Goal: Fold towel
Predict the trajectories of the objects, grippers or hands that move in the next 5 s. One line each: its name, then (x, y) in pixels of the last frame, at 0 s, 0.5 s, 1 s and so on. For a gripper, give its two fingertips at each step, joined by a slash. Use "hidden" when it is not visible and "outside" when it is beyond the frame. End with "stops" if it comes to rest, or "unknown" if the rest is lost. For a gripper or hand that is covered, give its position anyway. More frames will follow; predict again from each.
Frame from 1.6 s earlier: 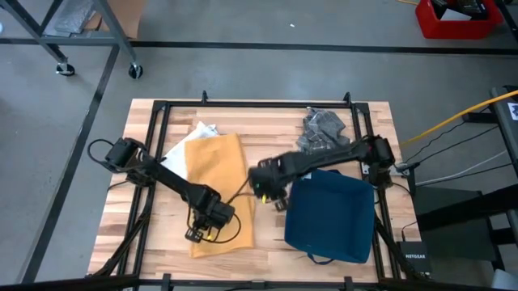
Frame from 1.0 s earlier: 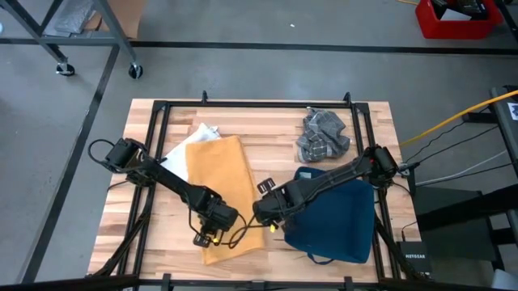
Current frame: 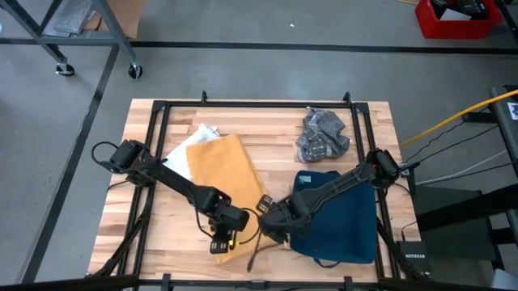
blue plastic bin: (333, 217) (335, 218) (338, 219) (336, 220) (333, 222) (330, 224) (328, 225) (325, 226) (329, 227) (332, 228) (337, 229)
robot's left gripper: (225, 238)/(225, 242) (209, 259)/(208, 263) (219, 249)/(218, 254) (219, 251)/(218, 255) (219, 251)/(218, 255) (220, 250)/(218, 254) (220, 250)/(218, 254) (220, 250)/(218, 254) (232, 243)/(230, 247) (223, 247)/(222, 251) (213, 243)/(212, 247)
robot's right gripper: (279, 222)/(272, 217) (280, 226)/(273, 221) (278, 227)/(271, 223) (279, 229)/(271, 226) (277, 228)/(270, 226) (259, 221)/(252, 219) (241, 216)/(234, 213) (250, 216)/(244, 211) (268, 216)/(262, 211) stops

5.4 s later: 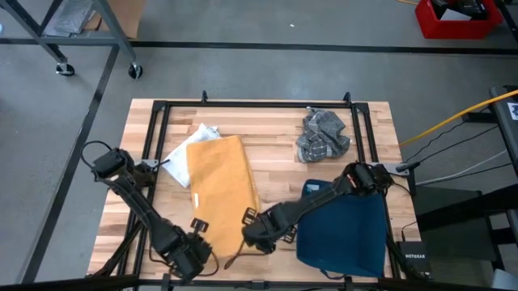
orange towel: (223, 197) (223, 197) (223, 197) (223, 197) (224, 197) (225, 197) (225, 199) (226, 206) (227, 219) (228, 232) (228, 223)
white folded towel: (196, 155) (196, 155) (196, 155) (196, 155) (196, 155) (196, 155) (196, 156) (198, 158) (200, 161) (202, 164) (202, 164)
robot's left gripper: (200, 247)/(198, 251) (194, 251)/(193, 255) (191, 246)/(188, 256) (191, 250)/(186, 262) (201, 247)/(195, 257) (211, 246)/(206, 257) (215, 246)/(211, 254) (209, 254)/(209, 254) (206, 271)/(206, 271) (199, 287)/(199, 287) (194, 251)/(194, 251)
robot's right gripper: (268, 229)/(260, 225) (258, 224)/(252, 219) (262, 238)/(255, 234) (263, 245)/(256, 241) (263, 240)/(256, 236) (262, 239)/(255, 235) (261, 242)/(254, 238) (257, 253)/(257, 252) (255, 267)/(254, 266) (250, 275)/(250, 274) (244, 240)/(244, 239)

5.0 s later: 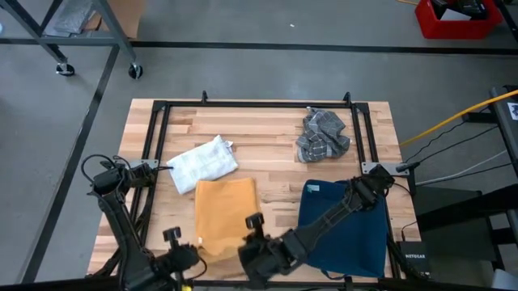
orange towel: (228, 223) (228, 217) (229, 216) (231, 213) (233, 209) (234, 206) (235, 205) (236, 203) (237, 202) (239, 203) (241, 202)
robot's left gripper: (194, 251)/(194, 251) (201, 229)/(201, 229) (205, 223)/(205, 223) (205, 221)/(205, 221) (205, 206)/(205, 206) (206, 199)/(206, 199) (201, 187)/(204, 192) (198, 184)/(201, 189) (208, 207)/(210, 212) (214, 217)/(216, 221) (214, 217)/(216, 221)
robot's right gripper: (244, 240)/(244, 239) (243, 221)/(243, 221) (247, 222)/(247, 221) (247, 219)/(247, 218) (248, 198)/(248, 198) (249, 188)/(249, 187) (249, 178)/(249, 172) (249, 192)/(249, 181) (249, 204)/(249, 194) (251, 184)/(251, 175) (258, 167)/(258, 157)

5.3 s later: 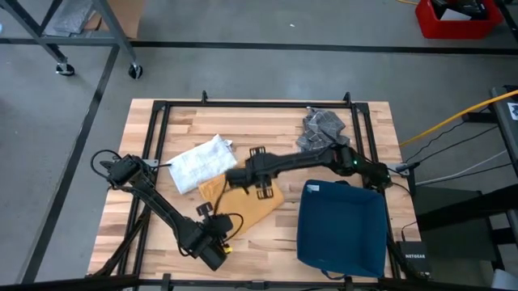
orange towel: (242, 200) (241, 196) (239, 200) (233, 219) (231, 225) (231, 225) (231, 225) (231, 225) (232, 232) (234, 245) (233, 244)
robot's left gripper: (224, 220)/(226, 225) (239, 214)/(241, 218) (237, 220)/(238, 224) (221, 245)/(221, 250) (216, 265)/(215, 271) (215, 268)/(213, 276) (214, 257)/(211, 271) (214, 255)/(210, 269) (214, 255)/(212, 263) (206, 271)/(206, 271) (202, 283)/(202, 284)
robot's right gripper: (262, 176)/(261, 166) (275, 198)/(271, 188) (278, 208)/(273, 198) (277, 217)/(273, 207) (271, 245)/(266, 235) (268, 253)/(264, 243) (266, 252)/(261, 241) (267, 252)/(262, 242) (265, 249)/(262, 242) (268, 266)/(267, 264) (263, 265)/(262, 265)

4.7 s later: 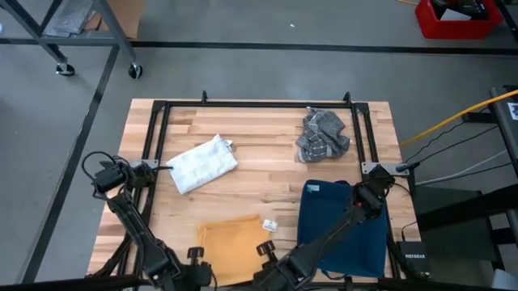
orange towel: (235, 251) (232, 240) (229, 230) (227, 224) stops
robot's left gripper: (204, 283)/(204, 284) (200, 265)/(200, 266) (202, 237)/(203, 238) (199, 220)/(200, 222) (188, 205)/(192, 212) (184, 200)/(188, 205) (200, 228)/(202, 233) (214, 232)/(216, 237) (200, 244)/(201, 250) (202, 238)/(203, 252) (201, 228)/(202, 244)
robot's right gripper: (266, 275)/(266, 275) (258, 253)/(258, 253) (256, 226)/(256, 225) (254, 216)/(253, 215) (253, 215)/(253, 204) (253, 208)/(254, 197) (253, 222)/(253, 211) (265, 243)/(262, 231) (249, 244)/(247, 231) (251, 241)/(250, 230) (251, 235)/(249, 224)

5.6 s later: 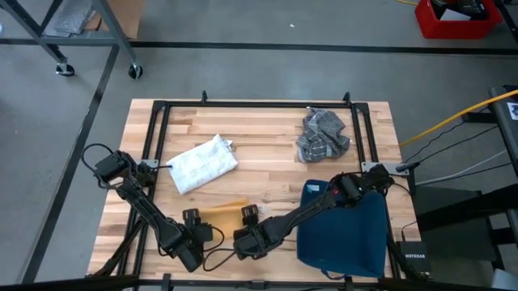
orange towel: (224, 221) (222, 216) (217, 203) (207, 182) (202, 161) (199, 143) (194, 134) (195, 149) (203, 165) (207, 173) (209, 176)
white folded towel: (202, 164) (202, 164) (202, 164) (202, 164) (202, 164) (202, 164) (202, 164) (202, 164) (206, 172) (209, 177) (210, 180)
robot's left gripper: (203, 226)/(204, 239) (203, 229)/(204, 231) (194, 214)/(195, 214) (184, 193)/(184, 194) (190, 176)/(191, 176) (191, 157)/(191, 157) (175, 144)/(175, 144) (172, 161)/(172, 162) (186, 183)/(187, 185) (190, 193)/(192, 197) (195, 194)/(199, 200)
robot's right gripper: (249, 233)/(247, 223) (246, 226)/(245, 225) (238, 207)/(238, 206) (227, 179)/(227, 179) (226, 159)/(226, 158) (218, 138)/(218, 137) (208, 123)/(208, 122) (210, 144)/(210, 144) (221, 162)/(221, 162) (229, 180)/(228, 175) (230, 181)/(229, 172)

